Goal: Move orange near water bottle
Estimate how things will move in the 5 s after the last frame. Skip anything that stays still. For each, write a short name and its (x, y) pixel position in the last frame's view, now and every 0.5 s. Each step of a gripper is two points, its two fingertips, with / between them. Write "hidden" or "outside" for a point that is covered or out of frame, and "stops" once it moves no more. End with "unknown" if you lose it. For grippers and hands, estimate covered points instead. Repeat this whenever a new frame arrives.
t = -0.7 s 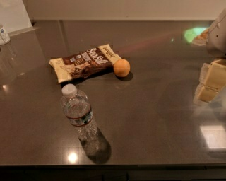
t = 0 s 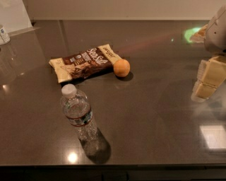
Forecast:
orange: (122, 68) (122, 68) (122, 68) (122, 68) (122, 68) (122, 68) (122, 68) (121, 69) (120, 71) (122, 69) (130, 69)
robot gripper: (191, 39)/(197, 99) (173, 35)/(175, 89) (155, 34)/(155, 82) (141, 37)/(139, 78) (135, 40)/(132, 77) (131, 44)/(127, 78) (128, 48)/(124, 81) (123, 54)/(121, 82) (116, 64)/(118, 77) (118, 62)/(120, 76) (125, 62)/(128, 76)

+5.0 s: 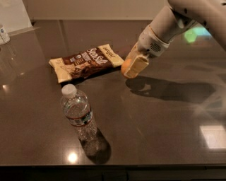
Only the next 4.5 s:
orange: (130, 69) (134, 70) (134, 77) (131, 86) (128, 95) (123, 106) (120, 110) (117, 113) (117, 115) (117, 116)
robot gripper: (125, 62)/(128, 76) (129, 62)/(132, 79) (128, 68)/(133, 86) (125, 77)/(131, 95) (121, 86)/(129, 105) (115, 96)/(125, 115) (111, 101)/(121, 120) (108, 100)/(121, 125) (107, 92)/(128, 133) (107, 87)/(132, 138)

